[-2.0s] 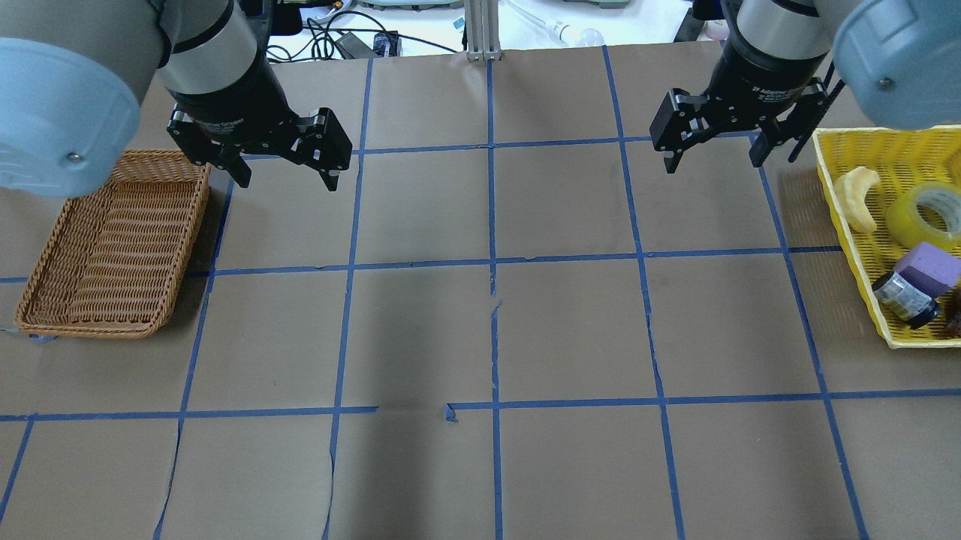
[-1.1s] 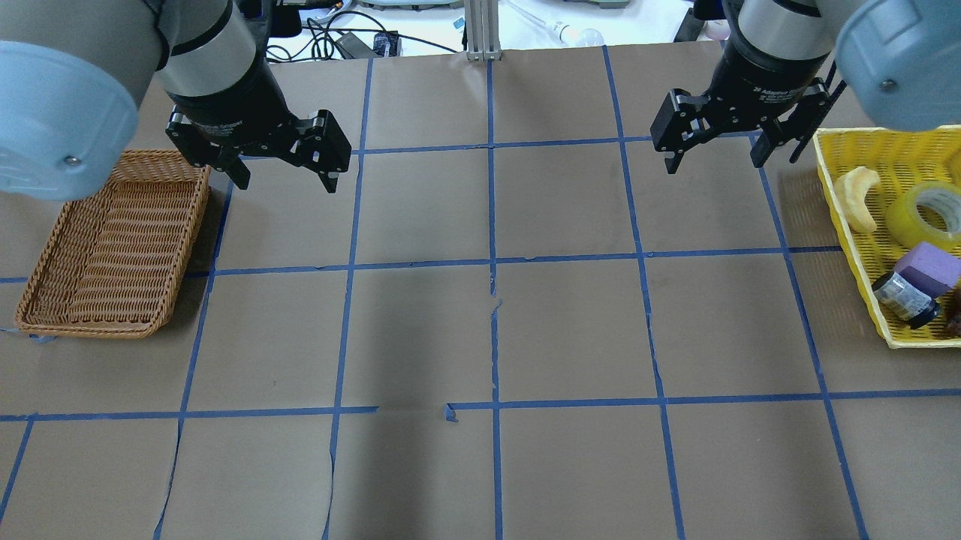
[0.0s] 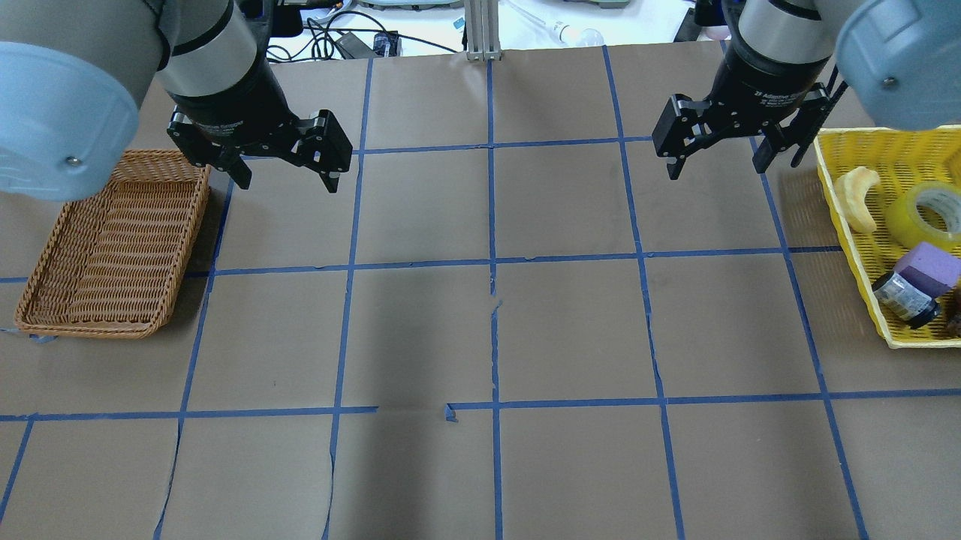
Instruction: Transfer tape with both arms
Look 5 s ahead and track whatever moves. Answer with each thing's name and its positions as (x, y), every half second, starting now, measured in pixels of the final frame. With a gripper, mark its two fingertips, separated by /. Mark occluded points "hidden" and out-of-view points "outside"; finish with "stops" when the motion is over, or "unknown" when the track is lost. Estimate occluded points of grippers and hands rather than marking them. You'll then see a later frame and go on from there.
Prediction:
yellow tape roll: (928, 218) (928, 218) (928, 218) (928, 218) (928, 218) (928, 218) (928, 218) (928, 218) (928, 218) (924, 219) (922, 182)
robot's right gripper: (675, 173)/(754, 168) (675, 175)/(755, 170) (676, 178)/(755, 173) (678, 180)/(757, 175) (743, 169)/(817, 156) (904, 160)/(958, 131) (943, 180)/outside (932, 205)/outside (935, 214)/outside (947, 207)/outside outside

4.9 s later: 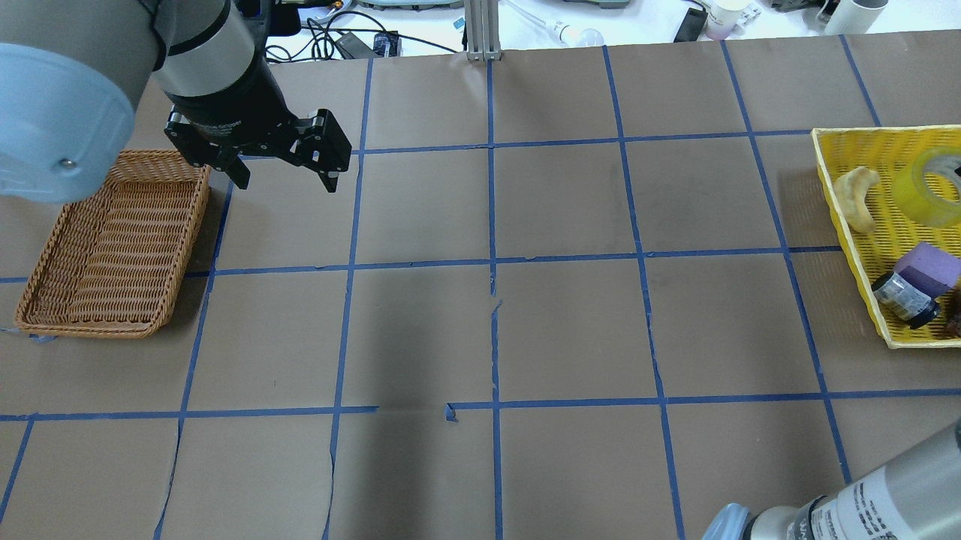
yellow tape roll: (937, 187) (787, 134) (587, 160) (495, 193) (482, 220) (490, 237) (493, 241) (481, 228) (459, 202) (398, 178) (234, 185)
robot's left gripper: (250, 183)/(330, 185) (250, 183)/(331, 185) (249, 183)/(329, 185) (249, 185)/(329, 187) (249, 203)/(324, 202) (324, 250)/(382, 229) (396, 265)/(439, 229) (446, 268)/(480, 229) (457, 248)/(473, 232) (378, 190)/(390, 185) (182, 186)/(195, 186)
robot's right gripper: outside (825, 118)/(839, 113) (595, 155)/(608, 154) (505, 197)/(517, 198) (507, 220)/(519, 221) (502, 232)/(534, 233) (576, 163)/(637, 169) (672, 157)/(747, 159) (680, 177)/(759, 178) stops

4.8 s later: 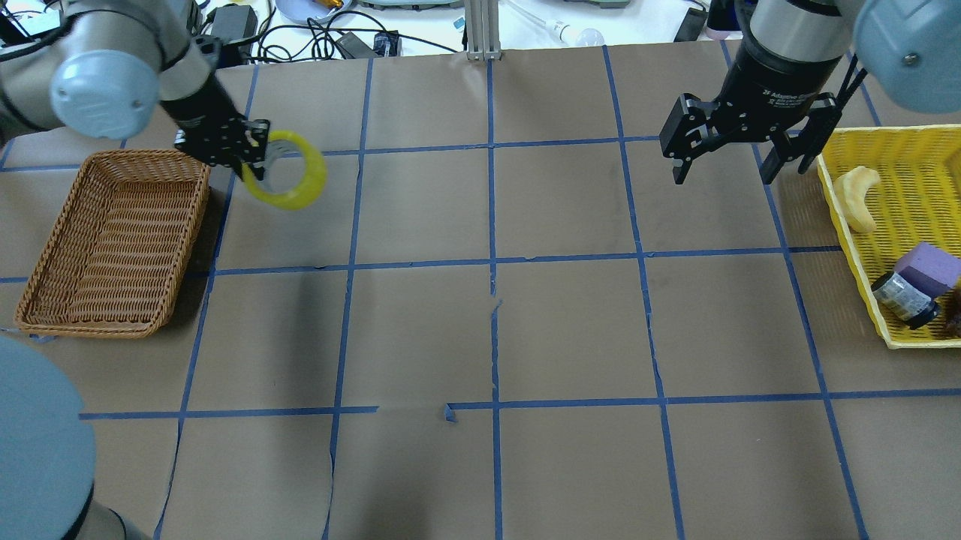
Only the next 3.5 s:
yellow tape roll: (284, 170) (154, 211) (137, 225) stops
robot's left gripper: (252, 177)/(264, 175) (110, 206)/(122, 208) (83, 221)/(97, 224) (64, 187)/(115, 199) (109, 148)/(180, 152) (201, 158)/(282, 155) (221, 168)/(302, 168) (225, 166)/(304, 167)

